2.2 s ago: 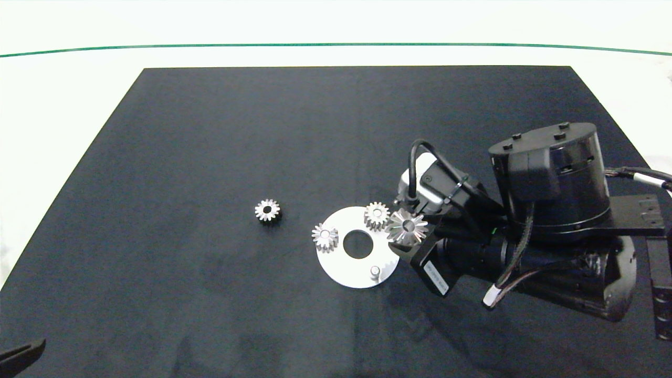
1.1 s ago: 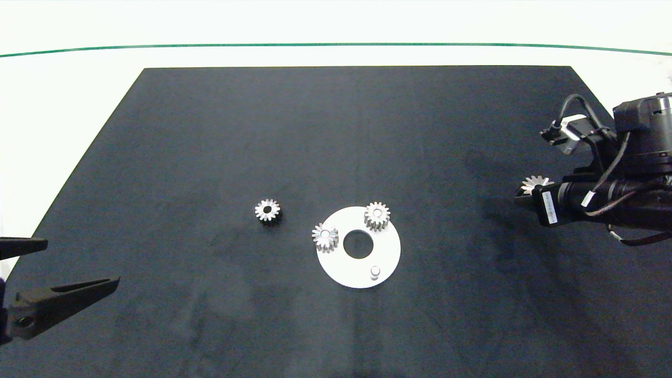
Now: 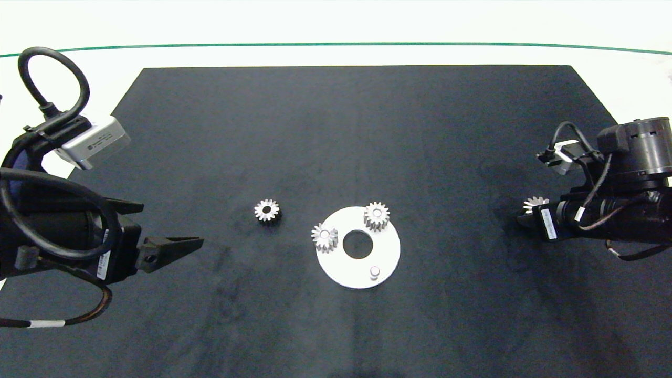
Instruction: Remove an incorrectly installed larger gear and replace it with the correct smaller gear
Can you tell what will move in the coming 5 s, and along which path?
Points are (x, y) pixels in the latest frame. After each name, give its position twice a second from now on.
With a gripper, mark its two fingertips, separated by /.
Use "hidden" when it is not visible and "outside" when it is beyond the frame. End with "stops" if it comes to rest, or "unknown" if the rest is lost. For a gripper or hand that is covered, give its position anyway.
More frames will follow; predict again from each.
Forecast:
robot's left gripper: (141, 209)/(199, 242) (167, 214)/(220, 248) (203, 202)/(252, 234) (228, 196)/(274, 227) (242, 190)/(286, 219) (252, 193)/(294, 223) (256, 197)/(296, 227) (259, 198)/(293, 222) (263, 201)/(291, 221) (266, 204)/(288, 219) (270, 207)/(286, 218)
robot's right gripper: (510, 219)/(566, 206) (516, 224)/(572, 210) (535, 218)/(597, 203) (548, 211)/(614, 197) (553, 213)/(620, 199) stops

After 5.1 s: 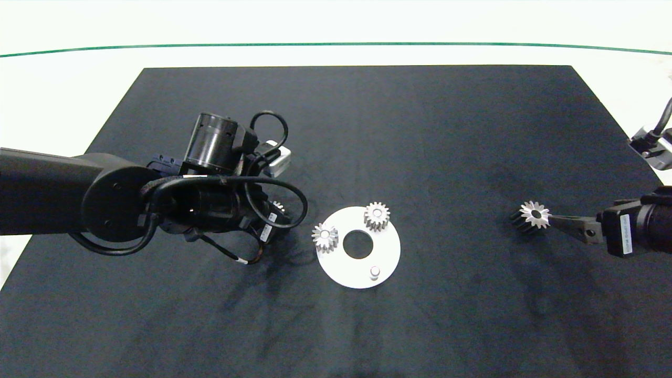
smaller silver gear: (273, 213) (274, 213) (273, 212) (266, 210) (279, 233) (311, 245) (347, 250) (377, 250) (394, 262) (399, 264) (393, 263)
robot's left gripper: (271, 208)/(285, 218) (274, 210)/(282, 216) (275, 209)/(282, 214) (266, 208)/(273, 214) (278, 229)/(286, 236) (319, 234)/(328, 243) (351, 252)/(360, 261) (382, 247)/(391, 256) (398, 259)/(408, 268) stops
robot's right gripper: (554, 216)/(620, 201) (553, 217)/(619, 203) (554, 217)/(620, 202) (560, 218)/(628, 203) (582, 226)/(654, 212) (618, 235)/outside (653, 235)/outside outside outside outside outside

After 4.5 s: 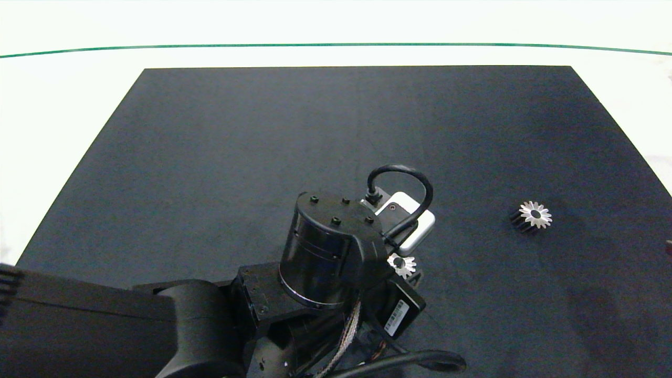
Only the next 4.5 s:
smaller silver gear: (399, 265) (392, 263) (385, 262) (380, 262) (375, 260) (374, 262) (371, 267) stops
robot's left gripper: (402, 259)/(412, 268) (399, 261)/(407, 270) (388, 257)/(397, 265) (383, 257)/(391, 265) (377, 256)/(385, 264) (377, 256)/(385, 264) (374, 260)/(382, 268) (353, 243)/(402, 293) (353, 241)/(403, 290) (326, 231)/(381, 283)

